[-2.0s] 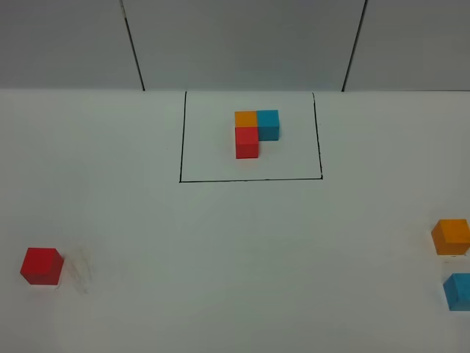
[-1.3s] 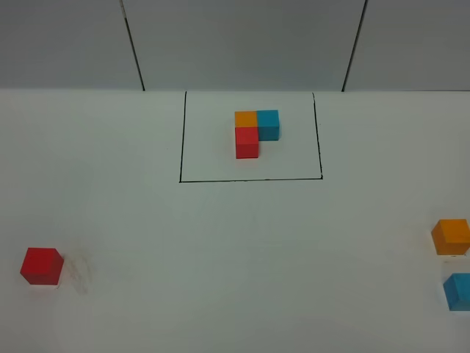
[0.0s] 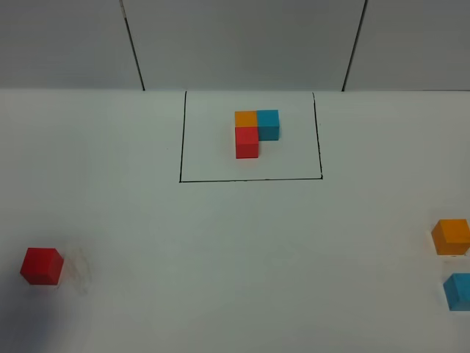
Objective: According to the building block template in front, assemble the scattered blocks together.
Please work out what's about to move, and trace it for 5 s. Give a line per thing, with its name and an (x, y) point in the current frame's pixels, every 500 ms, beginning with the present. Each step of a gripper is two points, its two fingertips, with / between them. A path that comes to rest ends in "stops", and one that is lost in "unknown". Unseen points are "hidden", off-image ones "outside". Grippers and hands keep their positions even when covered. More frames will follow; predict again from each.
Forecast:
red cube: (42, 266) (42, 266) (42, 266) (42, 266) (50, 253) (73, 220) (175, 209) (255, 216) (259, 237) (266, 247) (261, 251)
left gripper: outside outside (57, 257)/(0, 263) (60, 266)/(2, 271) (65, 256)/(22, 257) (85, 225)/(60, 216) (178, 226)/(171, 206) (252, 240)/(255, 211) (260, 258)/(260, 230) (268, 269)/(267, 240) (265, 272)/(263, 243)

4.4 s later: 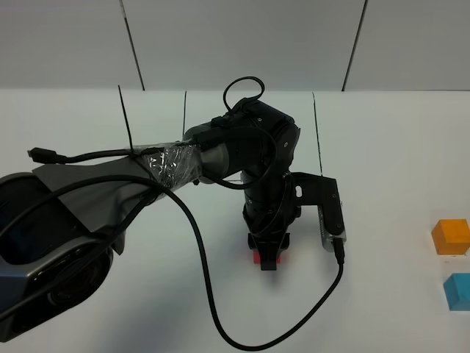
red cube: (267, 246) (262, 251) (257, 255) stops
left gripper: (269, 268)/(268, 239) (265, 272)/(263, 242) (262, 275)/(259, 245) (279, 255)/(266, 238) (296, 188)/(278, 182) outside outside outside outside outside outside

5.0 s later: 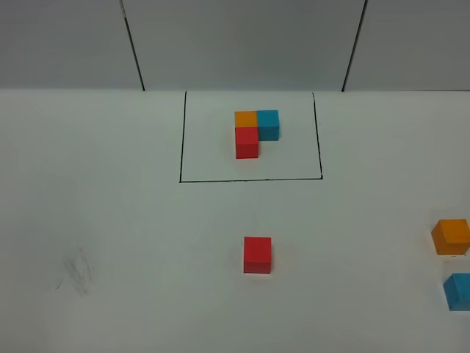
right gripper: outside outside outside outside outside outside outside outside (469, 209)/(469, 209) (451, 219)/(469, 219) (433, 229)/(469, 229)

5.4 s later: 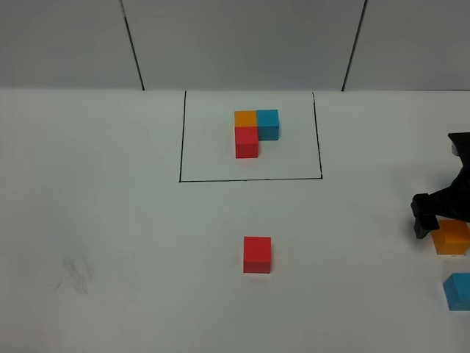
orange cube: (452, 237) (452, 237) (455, 226) (449, 179) (383, 148) (312, 158) (287, 176) (274, 193) (263, 209) (259, 219) (256, 224)
right gripper: (420, 237)/(469, 236) (429, 241)/(469, 239) (440, 230)/(469, 228) (432, 183)/(466, 181) (364, 151)/(403, 145) (294, 162)/(329, 158) (271, 180)/(304, 178) (258, 196)/(290, 195) (247, 212)/(278, 212) (243, 222)/(274, 221) (242, 226)/(272, 225)

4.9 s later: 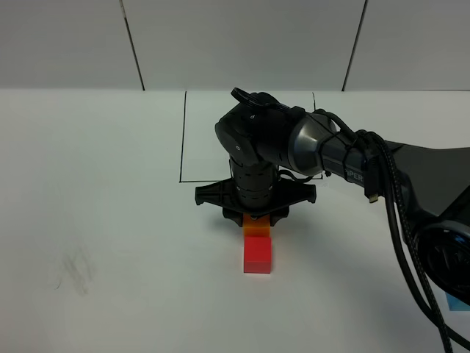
right gripper: (242, 226)/(272, 225) (242, 227)/(272, 226) (242, 230)/(273, 230) (243, 233)/(273, 233) (243, 235)/(274, 235) (243, 235)/(274, 235) (243, 235)/(274, 235) (240, 235)/(277, 234) (234, 235)/(284, 231) (227, 219)/(288, 211) outside

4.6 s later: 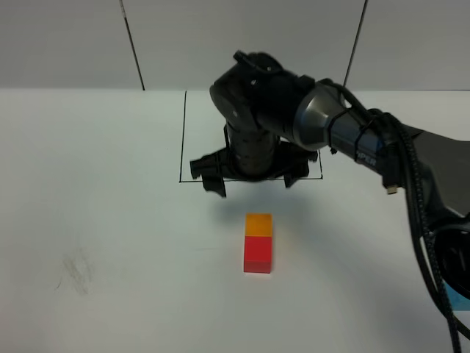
right gripper: (223, 196)/(287, 187) outside outside outside outside outside outside (442, 286)/(469, 286) (440, 291)/(469, 291) (440, 298)/(469, 297) (450, 297)/(469, 296)

